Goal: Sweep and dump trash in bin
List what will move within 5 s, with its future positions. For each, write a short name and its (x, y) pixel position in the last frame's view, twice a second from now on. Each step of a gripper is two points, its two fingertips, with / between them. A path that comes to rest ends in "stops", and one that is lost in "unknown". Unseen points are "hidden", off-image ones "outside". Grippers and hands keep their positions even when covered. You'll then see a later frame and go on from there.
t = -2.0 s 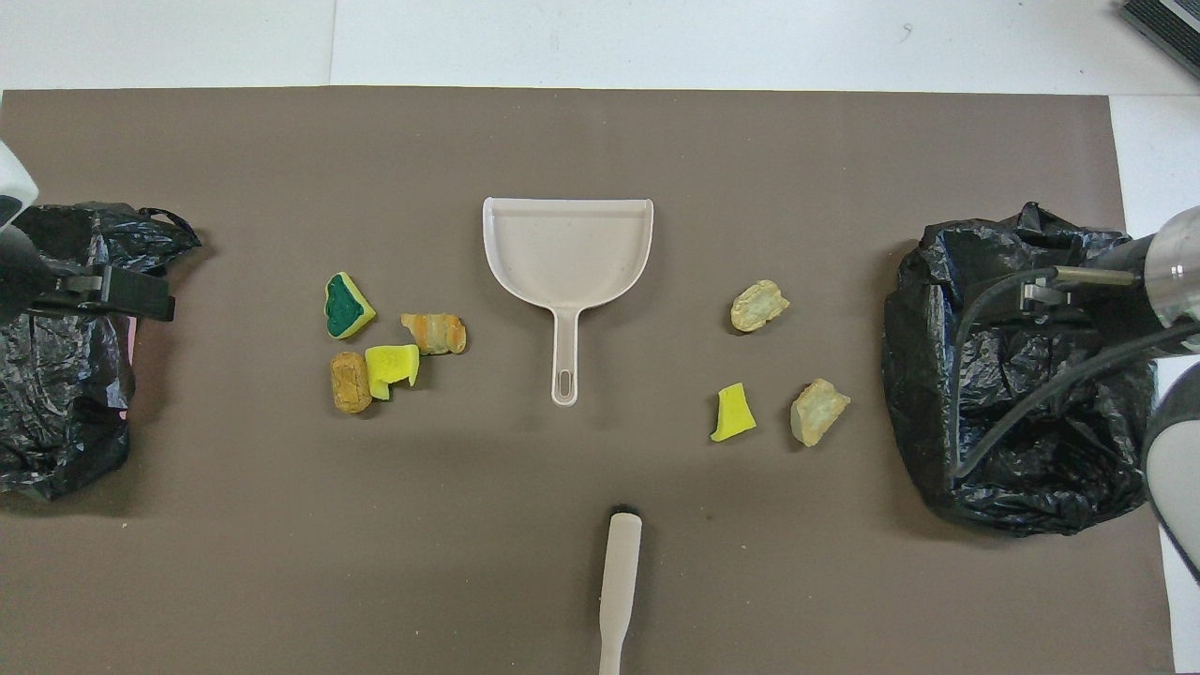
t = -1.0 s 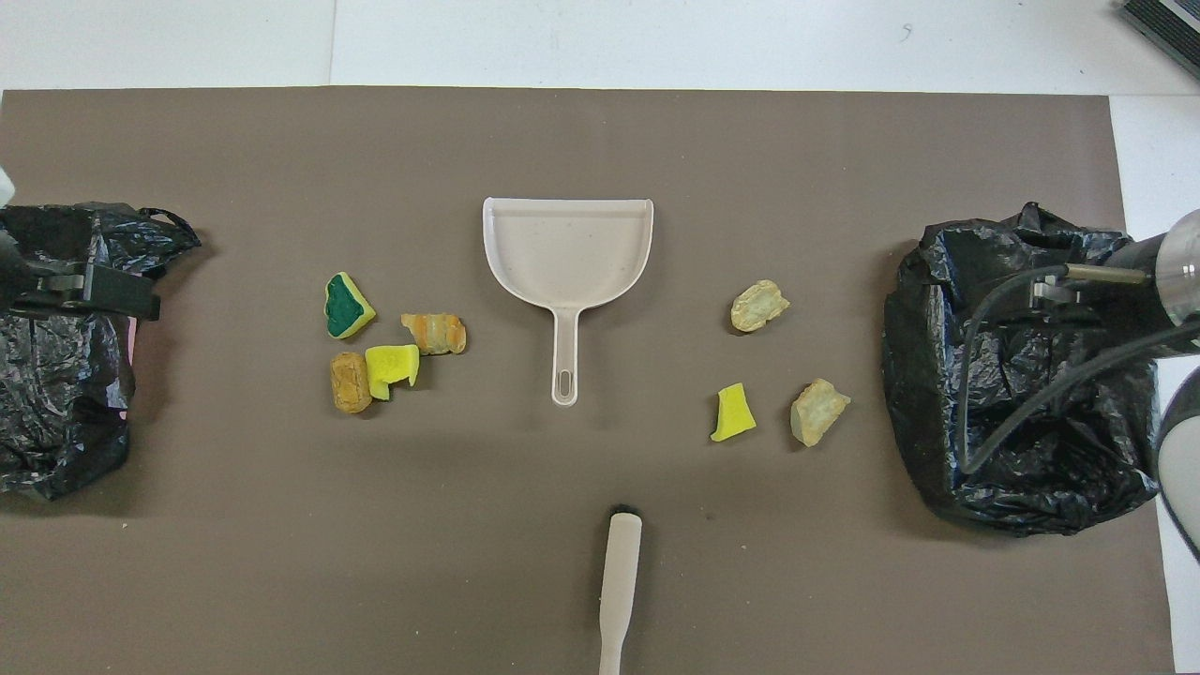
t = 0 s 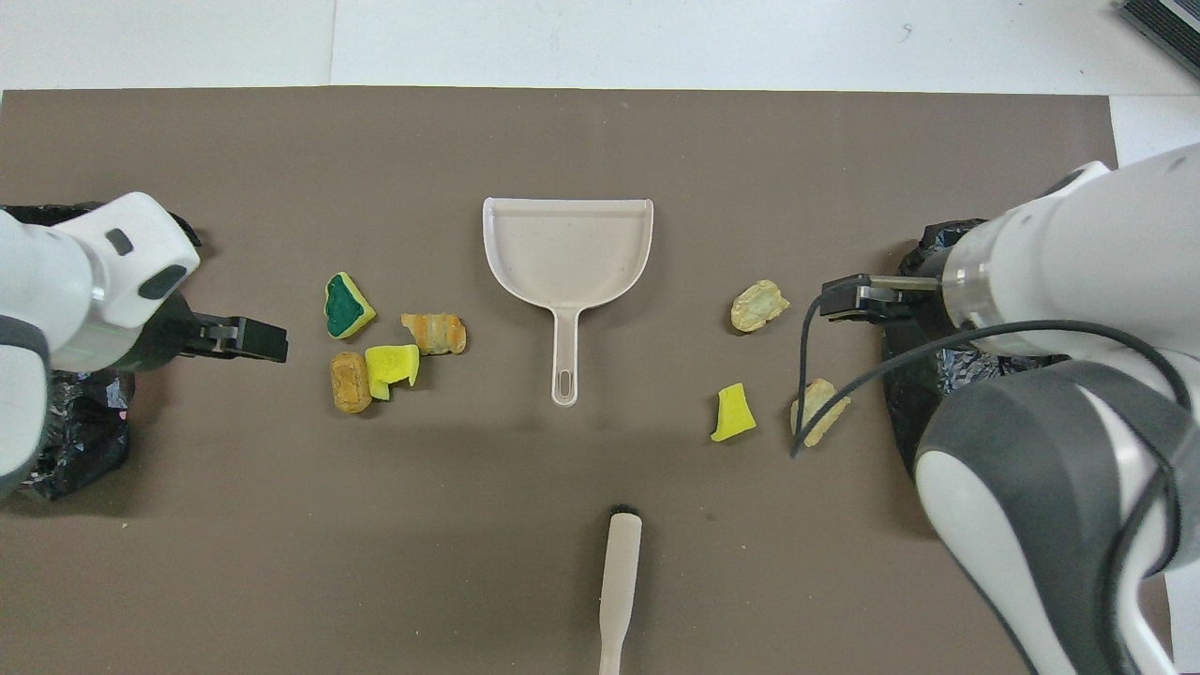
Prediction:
beige dustpan: (568, 263) (568, 263) (568, 263) (568, 263) (568, 263) (568, 263) (568, 263) (568, 257) (570, 229) (557, 220) (552, 257)
beige hand brush: (617, 600) (617, 600) (617, 600) (617, 600) (617, 600) (617, 600) (615, 600) (595, 597) (536, 584) (463, 512) (345, 442)
robot's left gripper: (277, 348)/(193, 344) (419, 439)/(346, 423) (530, 517)/(462, 500) (620, 626)/(548, 602) outside/(566, 652) (635, 667)/(566, 645) (625, 663)/(583, 649) (597, 645)/(578, 641) (544, 597)/(524, 594) (477, 544)/(456, 544) (364, 473)/(343, 476)
robot's right gripper: (933, 320)/(838, 310) (798, 310)/(712, 302) (685, 325)/(604, 318) (603, 330)/(528, 324) (593, 337)/(521, 334) (598, 355)/(529, 352) (587, 364)/(534, 362) (573, 363)/(549, 361) (585, 340)/(560, 339) (620, 320)/(597, 328) (658, 306)/(645, 327)

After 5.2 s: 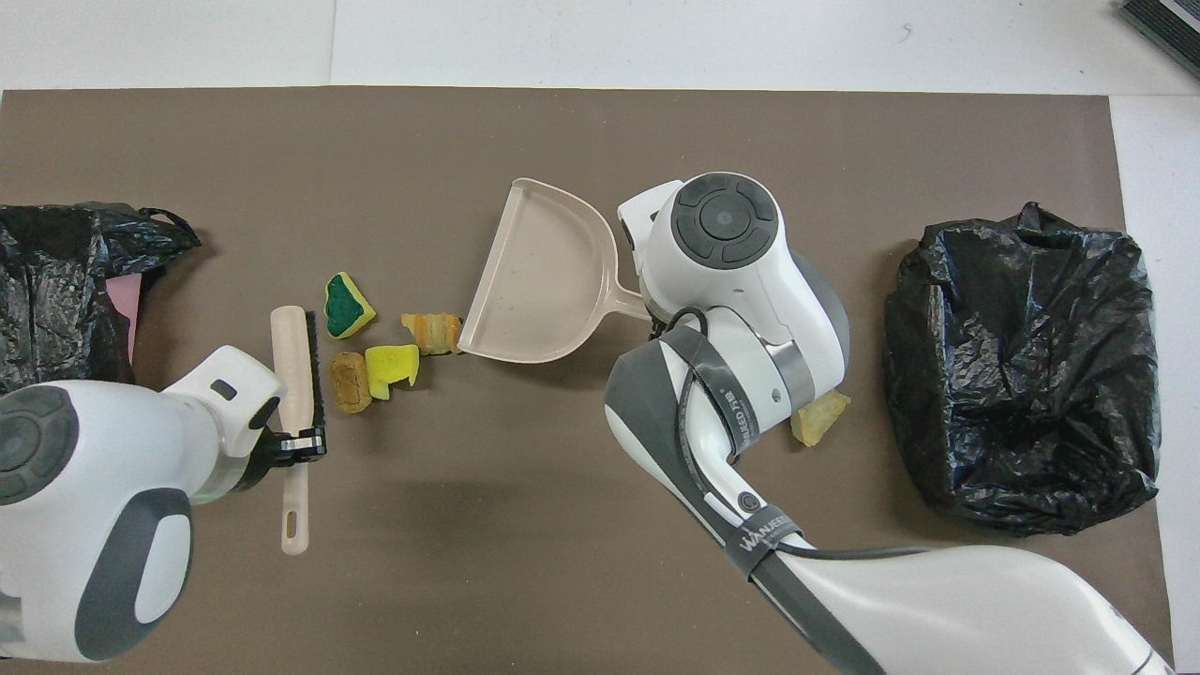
beige dustpan: (551, 276) (557, 331) (564, 347) (566, 347) (566, 347) (566, 347) (566, 347) (566, 347) (566, 347) (570, 345) (577, 331)
beige hand brush: (294, 416) (283, 394) (320, 379) (447, 384) (472, 375) (476, 382) (431, 440) (428, 454) (476, 445) (489, 443) (469, 459)
green-topped yellow sponge piece: (347, 306) (347, 306) (356, 302) (474, 298) (512, 299) (538, 300) (540, 300) (540, 300) (540, 300) (543, 298) (547, 281)
striped croissant piece: (435, 332) (435, 332) (437, 332) (499, 337) (529, 339) (549, 340) (549, 341) (549, 341) (551, 341) (555, 340) (558, 326)
notched yellow sponge piece: (392, 367) (392, 367) (397, 367) (544, 365) (571, 367) (587, 369) (587, 369) (587, 369) (587, 369) (590, 368) (594, 356)
brown nugget: (349, 383) (349, 383) (358, 381) (484, 388) (522, 385) (533, 381) (477, 373) (482, 375) (508, 378) (529, 380) (532, 367)
robot's left gripper: (315, 450)/(294, 454) (296, 425)/(277, 429) (335, 407)/(317, 411) (461, 413)/(444, 416) (539, 407)/(521, 410) (474, 404)/(455, 408) (448, 476)/(428, 479) (444, 482)/(425, 485) (489, 470)/(471, 472) (505, 473)/(487, 474) (481, 485)/(463, 488)
robot's right gripper: (670, 303)/(662, 326) (677, 307)/(678, 331) (679, 317)/(682, 339) (682, 318)/(685, 341) (682, 319)/(685, 341) (682, 319)/(685, 341) (682, 319)/(685, 341) (683, 319)/(685, 341) (683, 319)/(686, 341) (685, 318)/(687, 341) (692, 311)/(693, 334)

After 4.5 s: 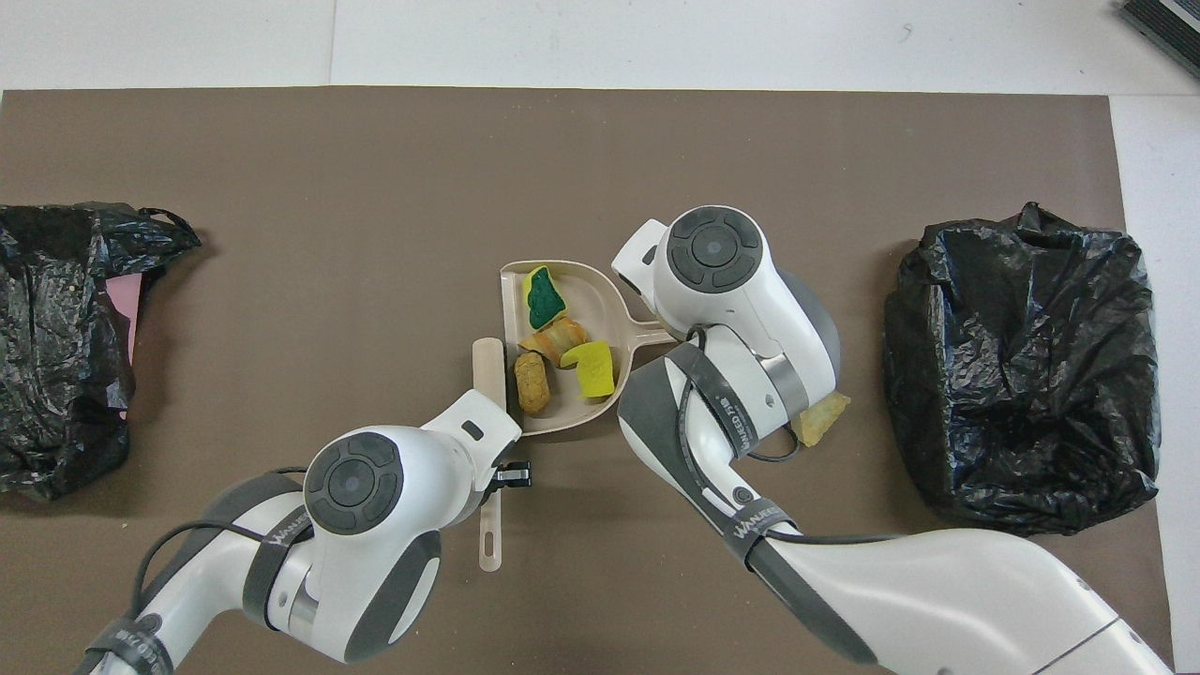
beige dustpan: (570, 345) (577, 330) (679, 288) (867, 307) (1019, 341) (1073, 375) (1078, 377) (1112, 384) (1143, 381) (1080, 339) (951, 267)
beige hand brush: (489, 443) (467, 461) (513, 538) (522, 549) stops
green-topped yellow sponge piece: (544, 298) (547, 280) (645, 232) (818, 247) (961, 281) (1014, 321) (1013, 329) (994, 342) (975, 349) hidden hidden
striped croissant piece: (555, 339) (559, 325) (652, 284) (833, 302) (979, 335) (1032, 371) (1022, 379) (996, 396) (985, 407) stops
notched yellow sponge piece: (591, 367) (594, 355) (694, 318) (883, 338) (1036, 372) (1090, 404) (1076, 413) (1033, 446) (1013, 461) stops
brown nugget: (531, 381) (532, 366) (628, 333) (822, 362) (977, 402) (1029, 435) (1004, 438) hidden hidden hidden hidden
robot's left gripper: (504, 472)/(485, 473) (482, 487)/(463, 490) (527, 566)/(508, 568) (539, 595)/(515, 598) (529, 511)/(458, 527) (475, 411)/(403, 426) (371, 336)/(291, 348) (291, 293)/(204, 308) (274, 284)/(183, 299) (195, 281)/(98, 290) (206, 291)/(107, 290)
robot's right gripper: (686, 318)/(688, 340) (693, 310)/(694, 333) (811, 272)/(812, 297) (999, 266)/(1002, 294) (1192, 315)/(1197, 344) outside outside outside outside outside (1122, 281)/(1112, 314)

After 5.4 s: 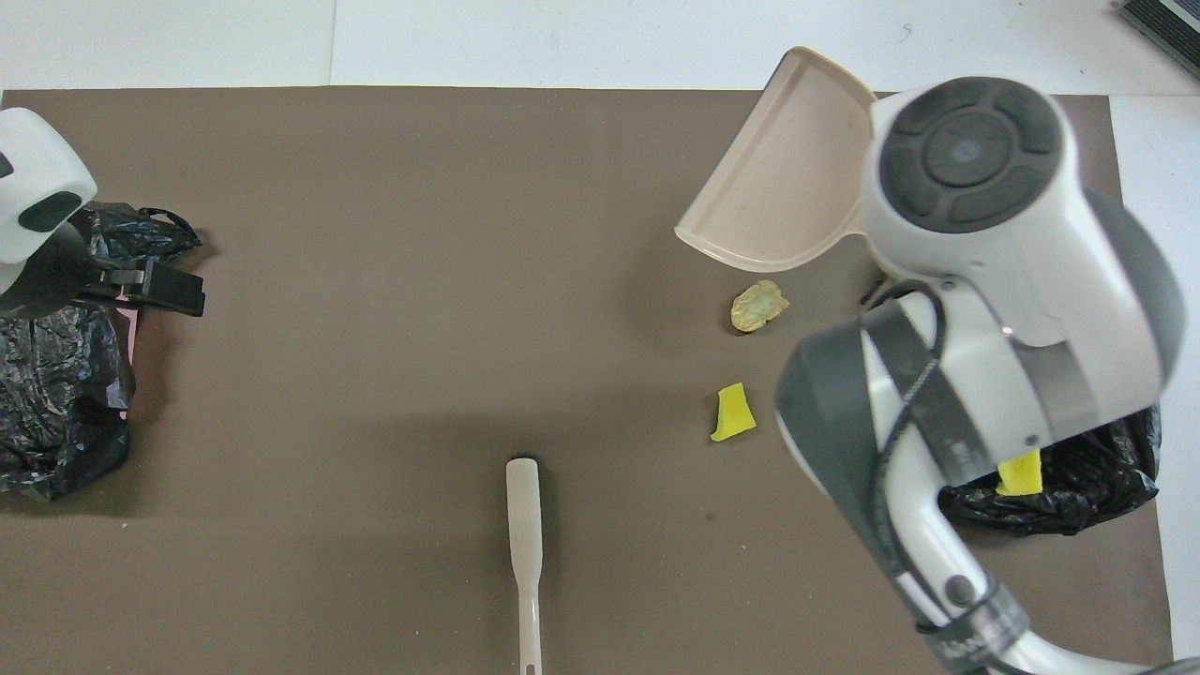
beige dustpan: (797, 174) (664, 150) (578, 187) (525, 228) (514, 246) stops
robot's left gripper: (193, 302)/(93, 297) (197, 302)/(98, 295) (173, 299)/(73, 296) (175, 299)/(74, 296) (178, 296)/(77, 293) (188, 277)/(89, 272) (302, 264)/(216, 252) (450, 285)/(374, 277) (522, 311)/(450, 306) (548, 334)/(489, 331) (518, 318)/(495, 317)
robot's right gripper: (929, 242)/(907, 268) (717, 264)/(690, 274) (576, 306)/(551, 308) (527, 346)/(504, 346) (525, 349)/(502, 349) (558, 322)/(495, 318) (574, 409)/(493, 411) (562, 553)/(483, 560) (567, 605)/(495, 614) (564, 628)/(493, 635) (552, 640)/(530, 642)

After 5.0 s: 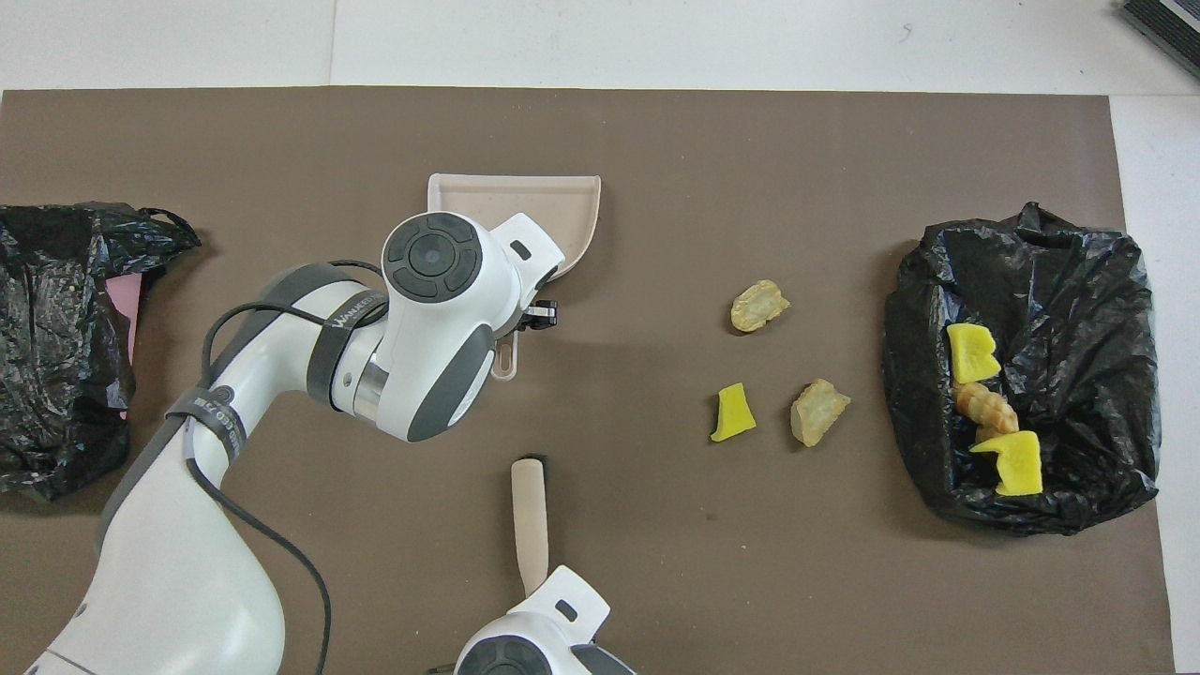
beige dustpan: (512, 240) (474, 212) (463, 252) (472, 313) (490, 364) (515, 403) (535, 420) (540, 421) (541, 417) (542, 414) (538, 407)
beige hand brush: (534, 555) (570, 545) (670, 513) (775, 482) (831, 465) (827, 446) (781, 425) (727, 431) (666, 453) (601, 465) (629, 426)
yellow sponge wedge: (733, 412) (733, 412) (733, 412) (733, 412) (733, 412) (733, 412) (724, 415) (689, 436) (617, 460) (532, 470) (526, 450)
pale bread chunk: (818, 411) (818, 411) (818, 411) (818, 411) (818, 413) (807, 404) (767, 385) (707, 393) (638, 421) (567, 444) (571, 435)
robot's left gripper: (519, 319)/(496, 318) (477, 297)/(452, 295) (407, 331)/(384, 320) (386, 381)/(370, 362) (382, 409)/(374, 386) (420, 442)/(416, 418) (434, 452)/(430, 428) (440, 450)/(436, 426) (444, 448)/(440, 425) stops
robot's right gripper: (552, 639)/(529, 642) (564, 638)/(543, 639) (682, 609)/(659, 606) (789, 559)/(767, 552) (840, 548)/(818, 542) (833, 530)/(812, 525) (788, 487)/(768, 483) (735, 504)/(715, 503) (689, 546)/(670, 548) (626, 553)/(605, 557) (662, 510)/(641, 515)

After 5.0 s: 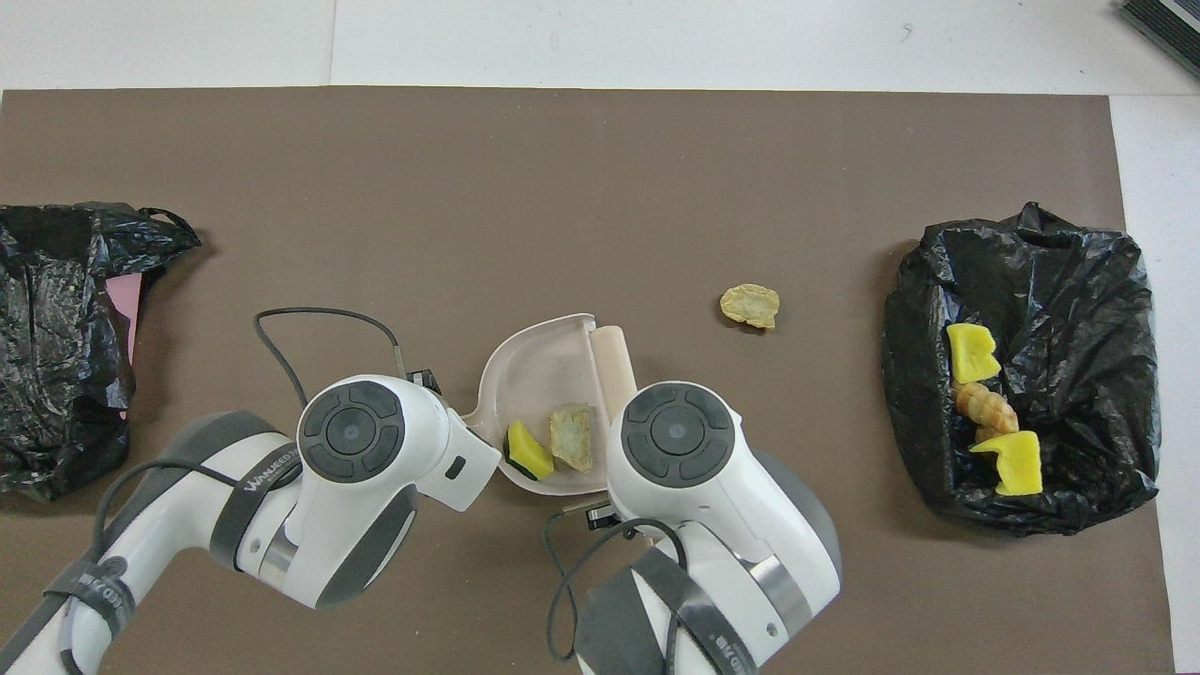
beige dustpan: (538, 407) (536, 403) (536, 402) (536, 400) (536, 398) (531, 392) (516, 370) (497, 348) (488, 329) (417, 290) (371, 270)
beige hand brush: (624, 429) (743, 341) (799, 297) (760, 327) (666, 396) (603, 444) (621, 453) (634, 501) (611, 557) (573, 590) (563, 594)
yellow sponge wedge: (527, 450) (521, 446) (521, 445) (522, 444) (522, 443) (516, 440) (501, 415) (479, 395) (469, 379) (396, 345) (349, 326)
pale bread chunk: (572, 435) (563, 431) (563, 430) (563, 428) (557, 428) (539, 427) (529, 396) (506, 376) (497, 360) (425, 324) (379, 306)
pale ridged chip: (750, 306) (750, 306) (750, 306) (715, 323) (626, 371) (562, 402) (565, 359) (538, 348) (529, 339) (460, 303) (416, 285)
robot's left gripper: (445, 440)/(441, 417) (437, 436)/(433, 413) (437, 436)/(433, 413) (438, 437)/(433, 414) (439, 439)/(434, 416) (441, 443)/(434, 421) (417, 412)/(411, 390) (397, 389)/(391, 367) (385, 371)/(380, 349) (310, 332)/(305, 308) (192, 311)/(188, 285)
robot's right gripper: (658, 514)/(636, 519) (790, 396)/(769, 402) (843, 355)/(824, 361) (808, 385)/(789, 391) (717, 462)/(699, 471) (654, 504)/(635, 513) (679, 536)/(657, 546) (682, 585)/(660, 592) (637, 655)/(614, 657) outside outside

